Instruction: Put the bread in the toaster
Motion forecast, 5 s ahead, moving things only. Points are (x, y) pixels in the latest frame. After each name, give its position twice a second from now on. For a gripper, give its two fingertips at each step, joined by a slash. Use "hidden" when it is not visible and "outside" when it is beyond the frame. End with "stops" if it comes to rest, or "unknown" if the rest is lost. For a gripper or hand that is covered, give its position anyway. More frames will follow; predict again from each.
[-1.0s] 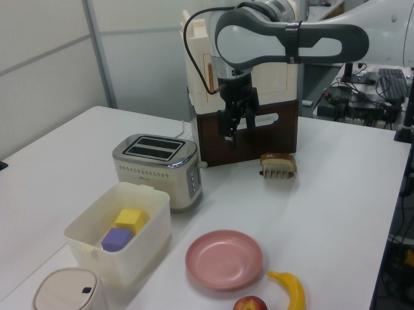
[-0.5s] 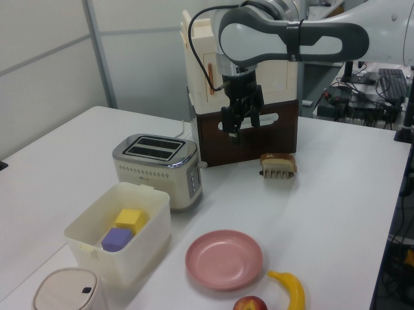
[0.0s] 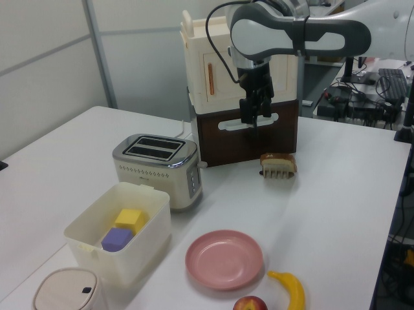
slice of bread: (279, 165) (279, 165) (279, 165) (279, 165) (280, 162) (277, 149) (250, 128) (215, 107) (169, 85) (162, 110) (149, 128)
gripper: (267, 117)/(254, 134) (277, 126)/(266, 144) (293, 132)/(287, 152) (290, 147)/(286, 163) (290, 152)/(289, 157) (287, 137)/(287, 138) (264, 118)/(263, 119) (229, 101)/(228, 102) (183, 84)/(182, 85) (173, 110)/(172, 111) (161, 126)/(160, 127)

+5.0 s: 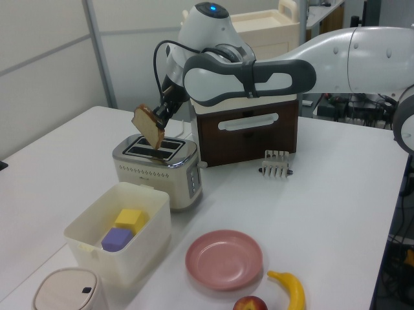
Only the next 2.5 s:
slice of bread: (149, 127) (152, 137) (149, 148) (150, 150) (149, 153) (148, 154)
gripper: (161, 126)/(160, 126) (164, 137)/(163, 138) (168, 139)/(165, 143) (175, 133)/(166, 141) (197, 136)/(186, 148) (237, 129)/(222, 147)

